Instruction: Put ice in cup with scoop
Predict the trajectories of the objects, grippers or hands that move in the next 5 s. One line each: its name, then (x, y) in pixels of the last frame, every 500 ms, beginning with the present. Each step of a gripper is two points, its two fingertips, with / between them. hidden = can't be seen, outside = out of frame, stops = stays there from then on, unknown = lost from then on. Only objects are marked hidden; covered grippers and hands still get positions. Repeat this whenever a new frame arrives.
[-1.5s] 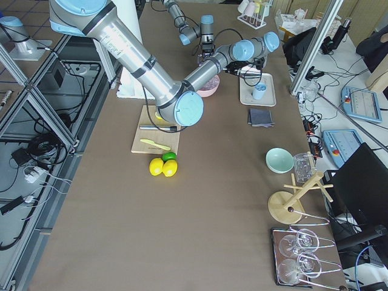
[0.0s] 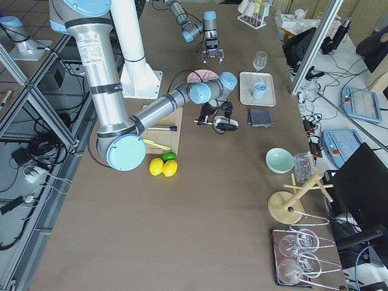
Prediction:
metal ice scoop: (221, 124) (218, 125) (215, 127) stops
robot's left gripper: (219, 66)/(207, 67) (221, 65)/(208, 67) (221, 62)/(209, 65) (224, 56)/(211, 59) (230, 43)/(218, 48) (237, 25)/(226, 31) (235, 13)/(226, 19) (229, 2)/(222, 8) outside/(216, 2) outside/(213, 0) outside/(212, 0)
robot's right gripper: (199, 121)/(198, 124) (197, 123)/(197, 126) (194, 125)/(193, 127) (192, 125)/(191, 128) (192, 124)/(191, 129) (194, 119)/(192, 131) (200, 121)/(199, 133) (207, 137)/(208, 152) (208, 166)/(209, 183) (204, 186)/(204, 206) (203, 190)/(202, 210)

